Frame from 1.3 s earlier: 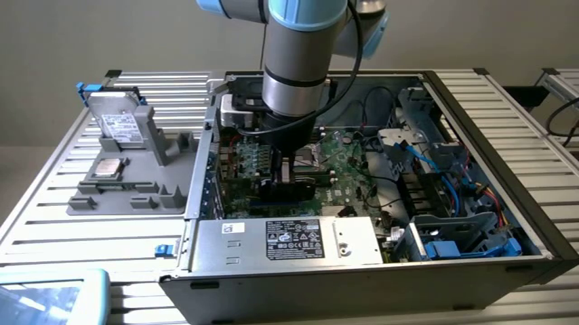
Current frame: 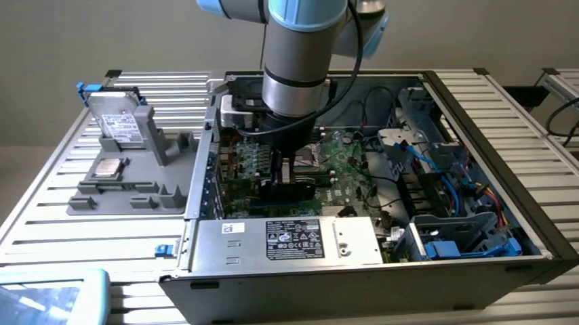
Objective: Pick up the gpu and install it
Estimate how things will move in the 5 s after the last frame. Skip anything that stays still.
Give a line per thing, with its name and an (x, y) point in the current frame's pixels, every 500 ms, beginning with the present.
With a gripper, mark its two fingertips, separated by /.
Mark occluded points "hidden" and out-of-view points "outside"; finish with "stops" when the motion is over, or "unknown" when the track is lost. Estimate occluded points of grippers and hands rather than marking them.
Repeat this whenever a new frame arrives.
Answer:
gripper: (274, 186)/(275, 193) (274, 186)/(275, 193) (274, 186)/(275, 194) (274, 186)/(275, 194) (274, 187)/(275, 194) (274, 187)/(275, 194) (274, 186)/(275, 194) (275, 180)/(277, 196) (276, 173)/(279, 195) (273, 168)/(276, 191) (272, 164)/(274, 186)

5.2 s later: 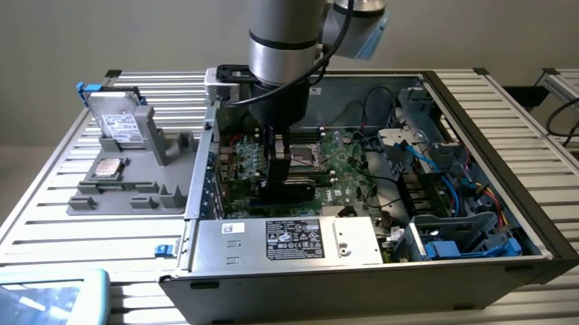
gripper: (271, 162)/(274, 184) (269, 159)/(272, 182) (269, 159)/(272, 182) (269, 159)/(272, 182) (270, 162)/(271, 180) (270, 168)/(271, 175) (270, 172)/(270, 172) (267, 172)/(267, 172) stops

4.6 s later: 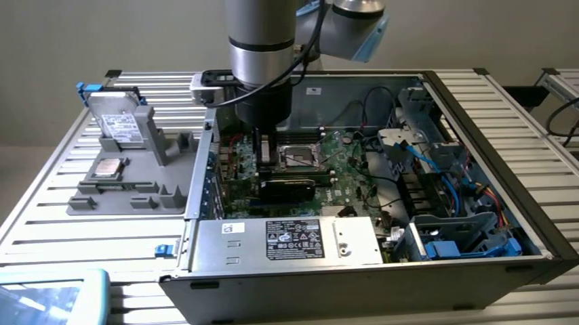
gripper: (265, 175)/(265, 175) (263, 175)/(263, 175) (263, 176)/(263, 177) (262, 177)/(262, 177) (265, 172)/(265, 172) (275, 174)/(275, 174) (281, 176)/(281, 176) stops

